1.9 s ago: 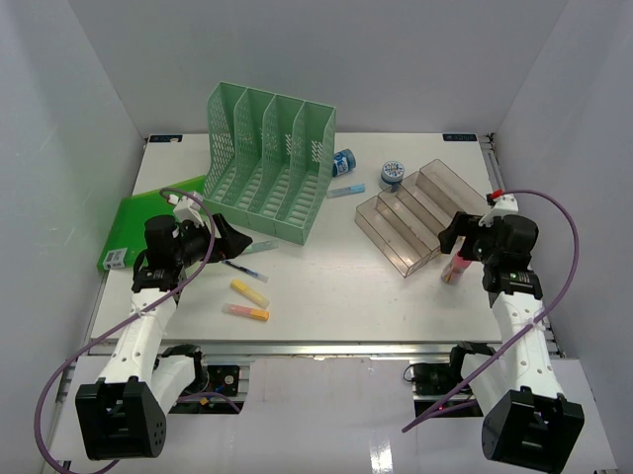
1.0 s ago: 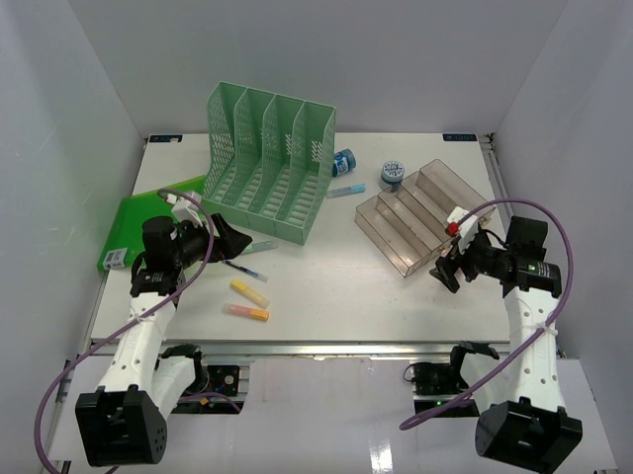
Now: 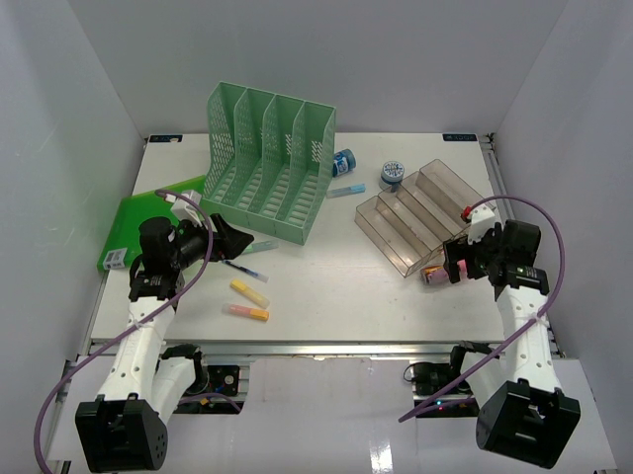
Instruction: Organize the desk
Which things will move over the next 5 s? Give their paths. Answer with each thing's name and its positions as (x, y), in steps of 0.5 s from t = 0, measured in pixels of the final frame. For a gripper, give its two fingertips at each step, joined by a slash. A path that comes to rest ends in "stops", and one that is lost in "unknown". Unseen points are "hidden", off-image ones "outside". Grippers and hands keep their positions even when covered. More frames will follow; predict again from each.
pink-capped tube: (445, 273) (445, 273) (445, 273) hidden hidden (446, 219) (455, 196) stops
robot's left gripper: (230, 236)/(252, 236) (230, 236)/(252, 236) (230, 236)/(252, 236) (230, 236)/(252, 236) (230, 236)/(252, 236) (230, 236)/(252, 236) (230, 237)/(252, 236) (231, 238)/(253, 237) (231, 247)/(252, 241) (229, 278)/(241, 266) (235, 289)/(248, 277)
robot's right gripper: (445, 265)/(477, 253) (440, 292)/(453, 266) (448, 294)/(445, 262) (440, 288)/(433, 259) (440, 285)/(434, 268) (435, 255)/(434, 235) (442, 180)/(457, 168) (445, 182)/(460, 172) (430, 183)/(453, 164) (398, 237)/(413, 216) (400, 236)/(415, 214)

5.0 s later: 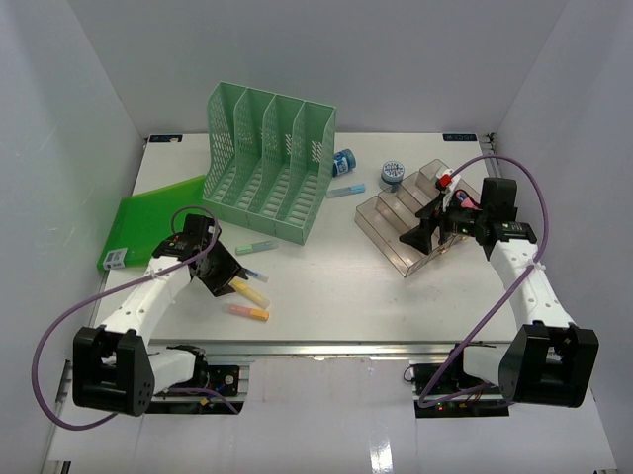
yellow highlighter: (249, 292) (249, 293) (248, 293) (256, 282) (311, 257) (390, 221) (426, 197) (433, 192) (433, 201) (430, 208) (428, 208)
robot's left gripper: (234, 290)/(247, 277) (238, 297)/(250, 288) (242, 294)/(248, 290) (248, 287)/(253, 283) (303, 251)/(309, 248) (392, 215)/(397, 212) (423, 196)/(427, 193) (431, 188)/(435, 185) (423, 192)/(436, 183) (418, 187)/(437, 180) (366, 155)/(394, 158)
robot's right gripper: (399, 236)/(415, 214) (402, 235)/(418, 212) (406, 235)/(423, 213) (408, 235)/(425, 213) (407, 238)/(422, 214) (427, 229)/(447, 211) (441, 224)/(464, 209) (447, 223)/(470, 209) (447, 224)/(470, 210) (445, 225)/(466, 209) (401, 260)/(406, 229)

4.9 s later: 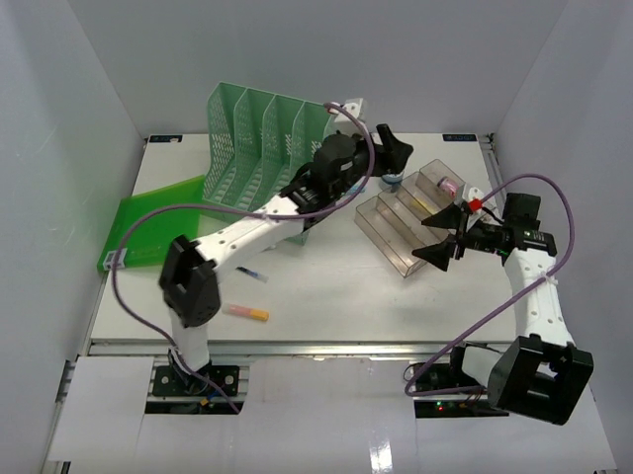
orange highlighter: (245, 312) (245, 312) (245, 312) (262, 301) (305, 275) (415, 206) (434, 204) (439, 213) (440, 222) stops
robot's left gripper: (384, 147)/(411, 147) (245, 224)/(273, 226) (193, 253)/(218, 246) (183, 263)/(207, 257) (193, 270)/(215, 263) (231, 273)/(258, 267) (239, 277)/(265, 272) (255, 280)/(278, 273) (245, 262)/(255, 249) (247, 255)/(258, 234) (250, 256)/(259, 239)
robot's right gripper: (410, 251)/(419, 222) (329, 331)/(316, 300) (251, 342)/(250, 309) (248, 335)/(248, 324) (297, 291)/(299, 283) (416, 206)/(423, 200) (447, 203)/(453, 198) (434, 212)/(454, 198) (406, 229)/(421, 210) stops

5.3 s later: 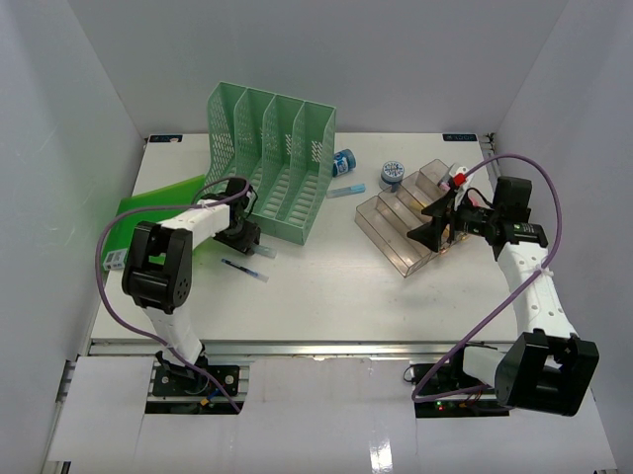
green highlighter: (256, 249) (266, 252) (293, 251) (328, 248) (336, 240) (363, 221) (432, 194) (436, 190) (434, 201) (433, 204) hidden
robot's left gripper: (251, 253)/(256, 244) (254, 257)/(259, 251) (292, 250)/(298, 245) (325, 246)/(330, 244) (330, 240)/(335, 238) (320, 227)/(340, 221) (265, 217)/(294, 228) (247, 239)/(277, 252) (246, 238)/(277, 252) (243, 236)/(274, 249) (241, 236)/(273, 248)
robot's right gripper: (407, 232)/(421, 211) (403, 249)/(411, 223) (350, 283)/(351, 257) (319, 264)/(336, 250) (329, 252)/(332, 250) (357, 233)/(360, 230) (430, 200)/(434, 197) (438, 196)/(445, 191) (423, 204)/(436, 192) (348, 199)/(347, 171) (343, 197)/(346, 172)

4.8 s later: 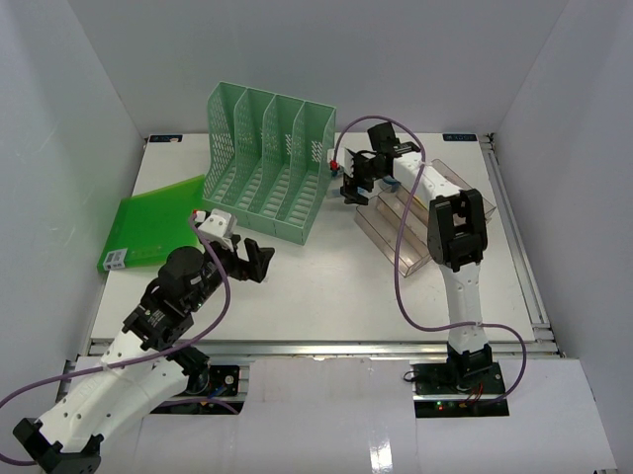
blue highlighter: (345, 191) (345, 191) (345, 191) (346, 192) (347, 193) (348, 177) (389, 175) (422, 190) (436, 210) hidden hidden
robot's left gripper: (241, 236)/(273, 248) (240, 236)/(272, 247) (239, 236)/(271, 246) (239, 236)/(271, 246) (239, 236)/(271, 246) (238, 236)/(271, 246) (237, 235)/(269, 246) (237, 235)/(269, 246) (237, 235)/(269, 246) (241, 248)/(272, 251) (226, 286)/(245, 270)
robot's right gripper: (344, 202)/(345, 176) (344, 196)/(347, 173) (346, 198)/(348, 178) (347, 196)/(348, 188) (347, 197)/(347, 190) (349, 183)/(349, 176) (378, 176)/(380, 169) (431, 205)/(436, 200) (430, 206)/(442, 198) (411, 204)/(425, 189) (390, 234)/(397, 215)

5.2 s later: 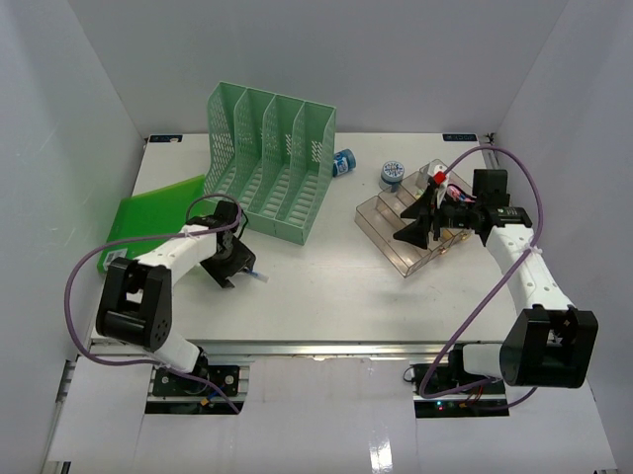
blue pen: (244, 271) (244, 272) (267, 268) (374, 237) (415, 213) (410, 209) (410, 213) (410, 213) (410, 213) (410, 213) hidden
robot's left gripper: (231, 285)/(248, 269) (238, 280)/(245, 274) (264, 270)/(264, 270) (391, 227)/(391, 227) (414, 213)/(414, 213) (406, 216)/(413, 207) (384, 211)/(398, 203) (248, 209)/(279, 210) (184, 259)/(213, 252) (162, 270)/(189, 258) (190, 280)/(215, 268)
robot's right gripper: (393, 235)/(400, 215) (399, 233)/(407, 213) (406, 231)/(413, 212) (434, 224)/(446, 207) (450, 223)/(463, 207) (449, 223)/(462, 208) (433, 233)/(445, 213) (353, 302)/(337, 269) (271, 296)/(245, 273) (216, 295)/(211, 269) (281, 263)/(278, 236)

